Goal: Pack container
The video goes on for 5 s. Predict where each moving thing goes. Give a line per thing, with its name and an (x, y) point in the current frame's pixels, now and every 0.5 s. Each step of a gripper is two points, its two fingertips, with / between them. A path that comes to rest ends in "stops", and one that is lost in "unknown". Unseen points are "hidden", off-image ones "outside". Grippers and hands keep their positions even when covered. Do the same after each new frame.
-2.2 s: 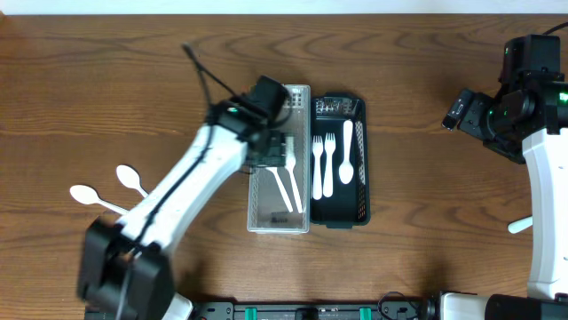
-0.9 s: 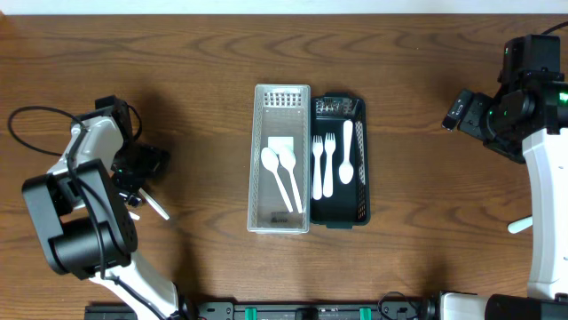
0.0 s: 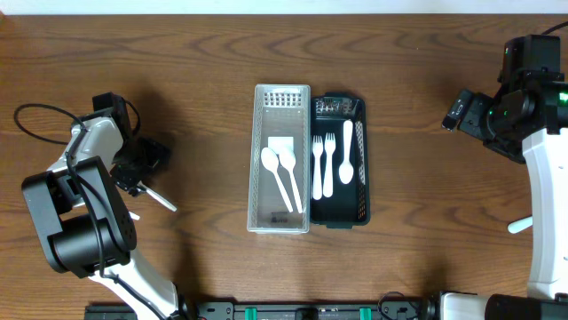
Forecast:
white plastic spoon: (146, 188) (153, 180) (157, 175) (185, 164) (265, 161) (272, 175) (278, 187) stops
robot's left gripper: (144, 189)/(164, 165) (151, 181)/(158, 173) (154, 178)/(155, 178) (180, 142)/(181, 141) (265, 152)/(266, 152) (255, 165)/(279, 170) (76, 160)/(113, 126) (71, 221)/(85, 181) (89, 218)/(107, 185) (98, 208)/(114, 183) (109, 198)/(109, 197)

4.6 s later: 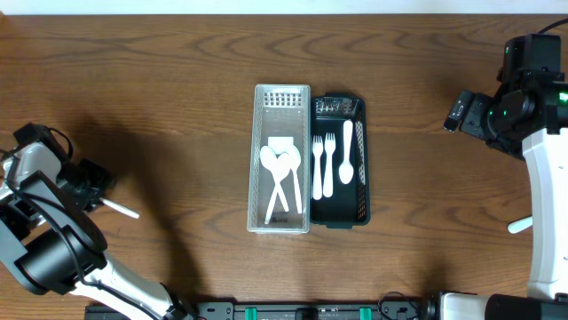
white plastic spoon: (104, 201) (110, 192) (148, 163) (264, 146) (279, 171) (279, 176) stops
robot's left gripper: (102, 203)/(111, 189) (109, 198)/(110, 197) (135, 140)/(135, 140) (275, 137)/(275, 137) (265, 150)/(287, 156) (207, 102)/(257, 106) (116, 126)/(162, 103) (123, 127)/(168, 105) stops
robot's right gripper: (455, 119)/(504, 140) (455, 119)/(504, 140) (455, 119)/(504, 140) (455, 118)/(504, 139) (455, 118)/(504, 139) (506, 106)/(543, 144) (555, 170)/(561, 216) (544, 194)/(551, 236) (543, 205)/(556, 245) (540, 176)/(562, 214) (526, 188)/(549, 224)

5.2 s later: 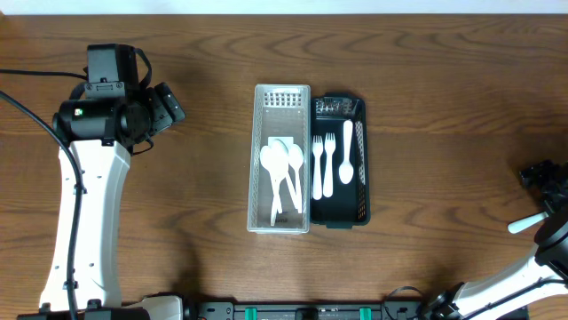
mint green plastic fork: (538, 218) (538, 218) (538, 218) (538, 218) (537, 216) (528, 209) (472, 155) (389, 147) (350, 156) (339, 170) (330, 174)
robot's right gripper: (528, 188)/(550, 224) (535, 196)/(549, 221) (537, 202)/(546, 219) (537, 202)/(545, 220) (541, 210)/(544, 217) (539, 210)/(539, 211) (477, 144)/(478, 145) (374, 127)/(376, 128) (347, 156)/(348, 156) (335, 158)/(355, 161) (337, 157)/(358, 158)

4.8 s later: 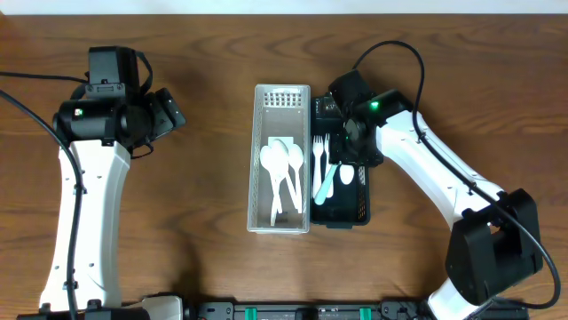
robot's left gripper: (125, 137)/(169, 114) (125, 137)/(169, 114) (125, 137)/(169, 114) (123, 131)/(170, 112) (140, 137)/(189, 125) (143, 176)/(192, 167) stops
robot's right gripper: (335, 159)/(356, 160) (342, 149)/(363, 149) (394, 123)/(420, 125) (395, 121)/(442, 120) (409, 130)/(462, 126) (389, 200)/(437, 184) (391, 208)/(438, 190) stops

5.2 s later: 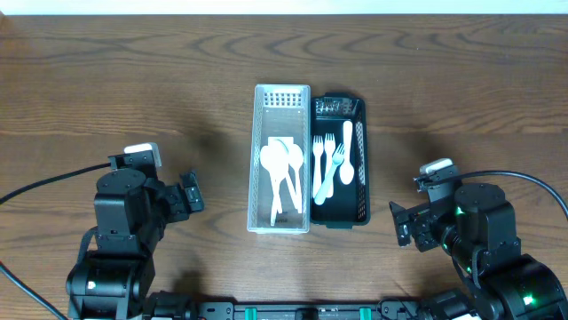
robot's left gripper: (142, 178)/(192, 171) (142, 178)/(192, 171) (142, 178)/(192, 171) (142, 178)/(192, 171) (142, 178)/(192, 171) (142, 178)/(192, 171) (142, 179)/(192, 171) (142, 178)/(192, 171) (142, 178)/(192, 171) (136, 195)/(186, 187) (138, 189)/(187, 184)
robot's right gripper: (391, 204)/(440, 186) (391, 204)/(440, 186) (391, 205)/(440, 186) (391, 205)/(440, 186) (389, 174)/(438, 151) (405, 181)/(457, 163) (407, 185)/(457, 172) (418, 180)/(468, 176) stops

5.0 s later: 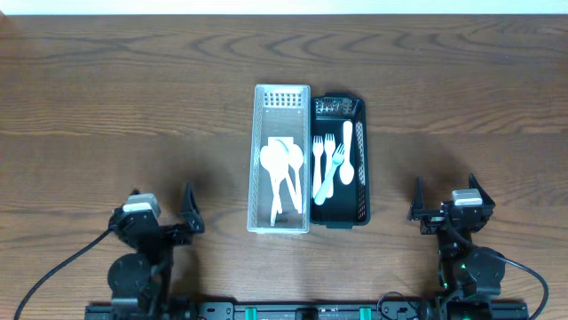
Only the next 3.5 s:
robot's left gripper: (138, 189)/(187, 184) (148, 181)/(196, 180) stops

